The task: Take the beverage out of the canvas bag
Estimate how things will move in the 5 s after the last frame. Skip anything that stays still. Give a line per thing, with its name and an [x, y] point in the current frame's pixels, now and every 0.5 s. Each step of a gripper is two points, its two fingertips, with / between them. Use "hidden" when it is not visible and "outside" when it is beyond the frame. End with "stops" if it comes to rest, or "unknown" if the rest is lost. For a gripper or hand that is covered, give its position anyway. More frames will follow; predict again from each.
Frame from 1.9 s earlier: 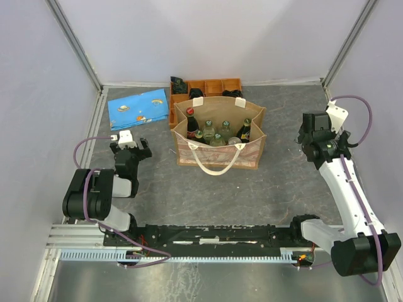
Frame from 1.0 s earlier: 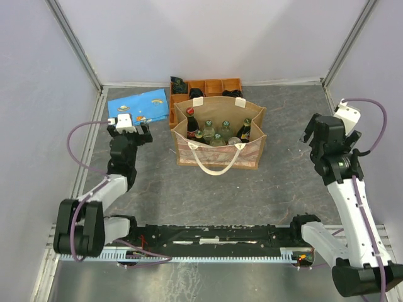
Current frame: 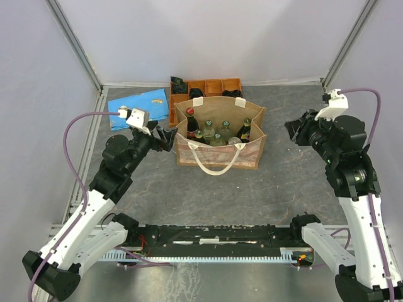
robot's left gripper: [158, 121]/[176, 127] [166, 138]/[166, 138] [171, 146]/[180, 151] [174, 148]/[181, 153] [174, 154]/[183, 159] [175, 153]/[185, 158] [177, 152]/[187, 158] [184, 148]/[193, 154] [189, 152]/[198, 155] [187, 151]/[197, 154] [188, 150]/[198, 152]
robot's right gripper: [285, 123]/[290, 123] [243, 132]/[247, 130] [223, 129]/[224, 128] [218, 156]/[219, 156] [214, 170]/[215, 170] [215, 172]/[216, 171] [216, 153]/[228, 147] [217, 158]/[229, 152] [215, 161]/[227, 154] [215, 164]/[226, 157] [213, 166]/[225, 158]

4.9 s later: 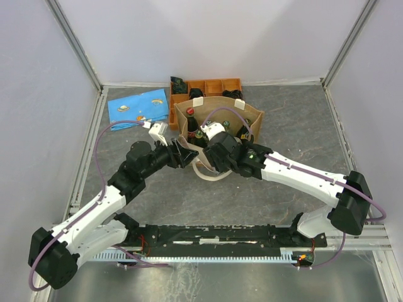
robot's left gripper: [187, 149]/[198, 151] [193, 152]/[195, 152] [193, 159]/[193, 160] [196, 163]/[197, 163] [200, 164]/[200, 164] stops
robot's right gripper: [214, 165]/[225, 158] [212, 166]/[223, 158] [219, 156]/[231, 150] [235, 150]/[247, 148] [242, 154]/[256, 153] [231, 151]/[247, 151] [228, 146]/[243, 146] [228, 145]/[242, 145] [228, 144]/[242, 144] [238, 128]/[238, 128] [236, 132]/[241, 132]

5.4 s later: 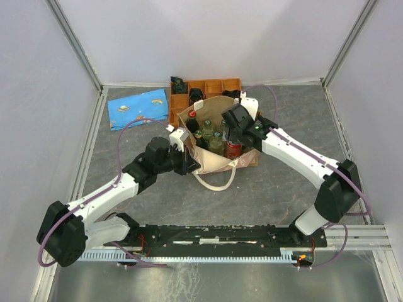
red soda can: [234, 148] [234, 148] [233, 148] [233, 148] [233, 148] [233, 147] [234, 143] [233, 134] [229, 122] hidden hidden
robot's right gripper: [229, 136]/[246, 138] [228, 140]/[244, 144] [228, 141]/[243, 145] [227, 142]/[242, 145] [226, 141]/[240, 144] [226, 140]/[241, 142] [227, 132]/[243, 132] [227, 125]/[243, 124] [225, 106]/[244, 104] [272, 86]/[294, 88] [304, 110]/[322, 116]

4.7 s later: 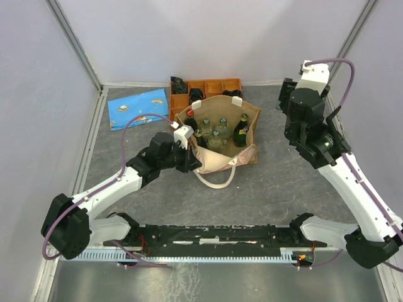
robot's right gripper: [288, 91]/[309, 95] [301, 116]/[318, 122] [287, 136]/[302, 141] [282, 141]/[297, 145] [283, 140]/[303, 146] [279, 92]/[299, 95] [226, 116]/[238, 113] [236, 120]/[245, 119] [238, 118]/[253, 118] [238, 119]/[248, 120] [242, 119]/[248, 119]

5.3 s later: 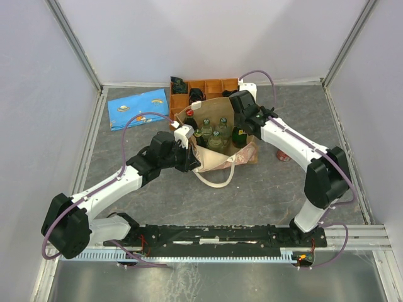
green glass bottle with yellow label: [241, 133] [241, 125] [257, 106] [274, 89] [287, 131] [284, 162] [272, 171] stops
robot's right gripper: [240, 119]/[247, 119] [240, 113]/[246, 113] [237, 108]/[244, 107] [274, 75]/[283, 75] [304, 113]/[314, 113] [285, 150]/[292, 151] [272, 161]/[278, 161] [270, 158]/[282, 160] [267, 145]/[290, 149] [247, 107]/[270, 108] [214, 126]/[234, 121]

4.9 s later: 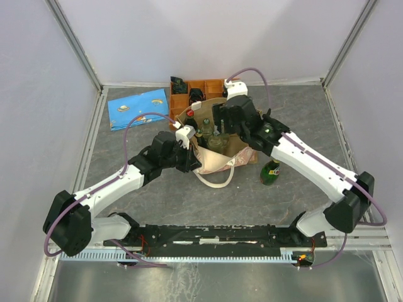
clear glass bottle: [215, 143] [215, 143] [215, 143] [215, 143] [215, 143] [217, 136] hidden hidden [283, 126] [270, 135] [267, 139]
robot's right gripper: [217, 122]/[237, 117] [209, 130]/[225, 126] [210, 135]/[223, 132] [210, 137]/[221, 134] [212, 134]/[219, 132] [212, 128]/[218, 126] [230, 87]/[238, 84] [290, 73]/[300, 73] [289, 102]/[296, 103] [270, 116]/[277, 116] [266, 123]/[272, 123]

